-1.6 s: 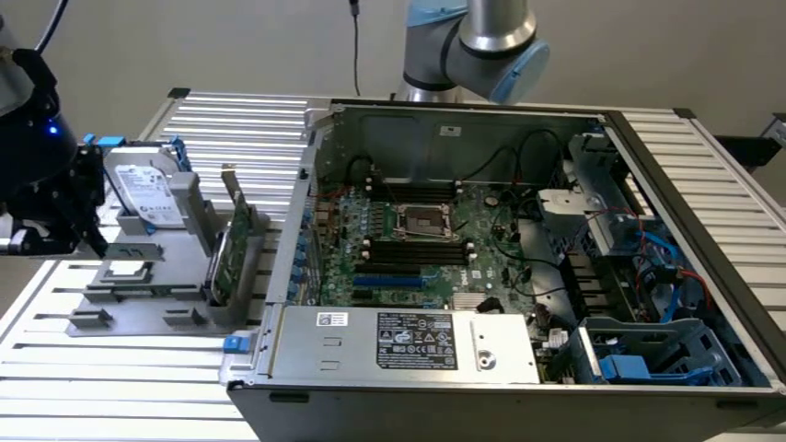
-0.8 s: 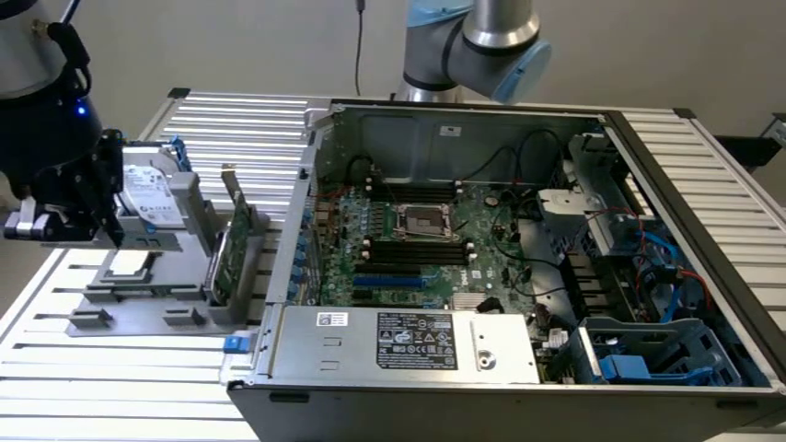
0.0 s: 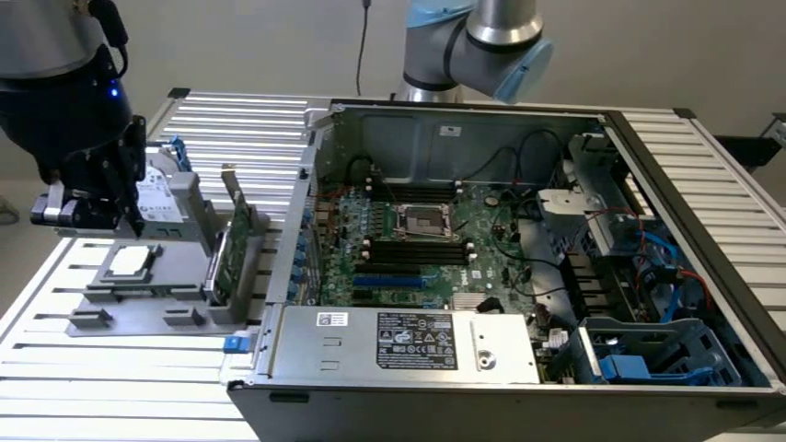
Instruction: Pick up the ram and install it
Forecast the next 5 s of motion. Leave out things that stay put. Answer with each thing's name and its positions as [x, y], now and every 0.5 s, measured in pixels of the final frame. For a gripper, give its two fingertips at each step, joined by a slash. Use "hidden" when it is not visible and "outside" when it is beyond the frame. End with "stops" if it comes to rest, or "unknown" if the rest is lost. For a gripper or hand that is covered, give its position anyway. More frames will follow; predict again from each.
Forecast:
green RAM stick: [129, 230] [147, 225] [166, 221] [184, 215] [202, 208] [220, 200] [238, 193] [264, 191] [288, 190] [312, 190] [336, 190]
gripper: [134, 228]/[132, 233] [152, 225]/[150, 230] [174, 222]/[172, 226] [193, 213]/[191, 217] [210, 202]/[209, 206] [229, 195]/[227, 199] [250, 192]/[248, 196] [273, 191]/[272, 195] [297, 190]/[296, 194] [321, 189]/[321, 193] [344, 188]/[344, 192]

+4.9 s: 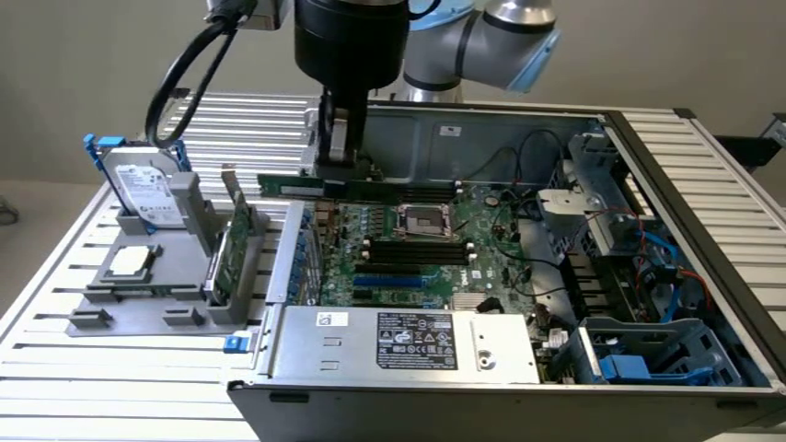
green RAM stick: [332, 190] [352, 189] [373, 188] [386, 184] [398, 184] [411, 185] [421, 186] [427, 187] [430, 188] [432, 185] [434, 180]
gripper: [340, 188]/[340, 192] [363, 187]/[363, 191] [381, 186]/[381, 189] [392, 183]/[393, 187] [405, 182]/[406, 186] [418, 184]/[418, 188] [428, 186]/[428, 189] [432, 186]/[432, 189] [434, 186]/[434, 190] [435, 183]/[435, 187] [436, 177]/[437, 180]

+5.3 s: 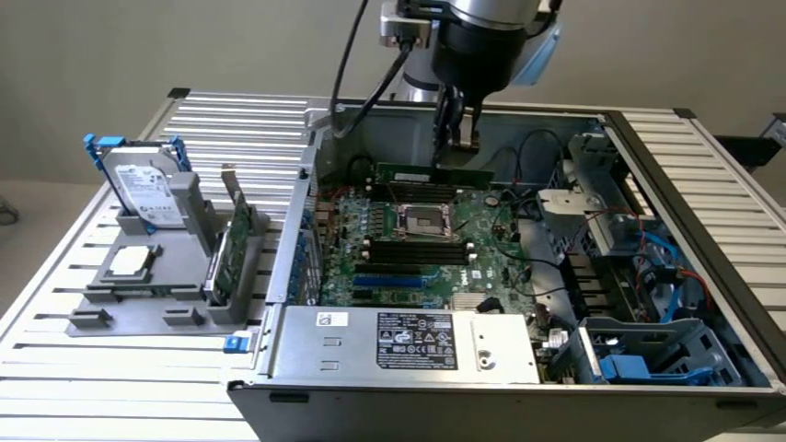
green RAM stick: [435, 177] [435, 177] [435, 177] [434, 180] [433, 181] [432, 181] [431, 182] [430, 183] [429, 185] [428, 192] [427, 199]
gripper: [438, 175]/[438, 178] [439, 174]/[440, 177] [438, 177]/[438, 180] [436, 179]/[437, 181] [434, 181]/[434, 184] [434, 181]/[434, 184] [434, 181]/[434, 184] [434, 181]/[434, 184] [432, 185]/[432, 188] [431, 192]/[431, 194] [430, 199]/[430, 202]

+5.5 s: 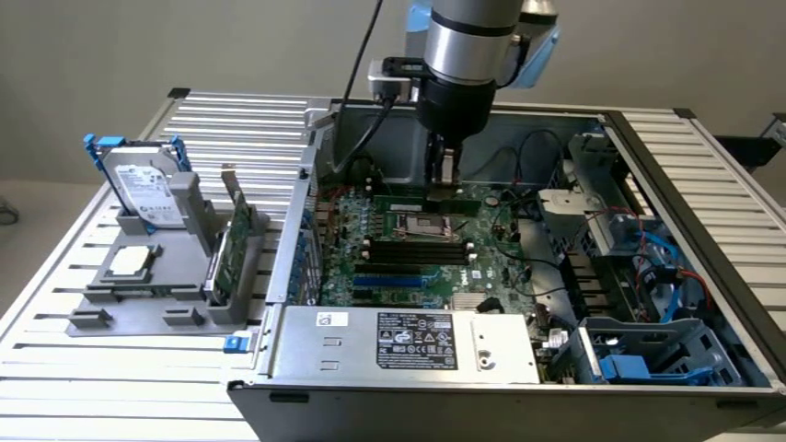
green RAM stick: [426, 206] [425, 213] [423, 220] [422, 227] [421, 233] [420, 239] [420, 243] stops
gripper: [429, 205]/[429, 208] [428, 212]/[428, 215] [427, 218]/[427, 221] [426, 225]/[426, 228] [425, 231]/[426, 234] [425, 237]/[425, 240] [424, 242]/[425, 245] stops

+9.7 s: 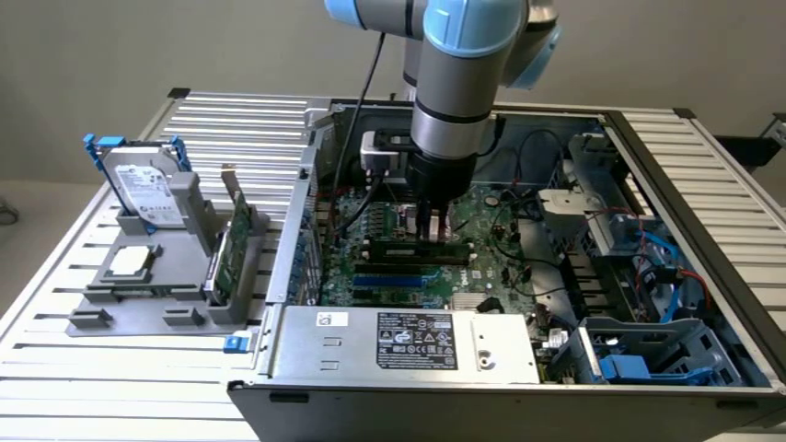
gripper: [421, 249]/[421, 252] [421, 250]/[421, 253] [421, 244]/[421, 256] [421, 237]/[421, 254] [422, 230]/[422, 247] [422, 225]/[423, 237] [423, 228]/[423, 228] stops

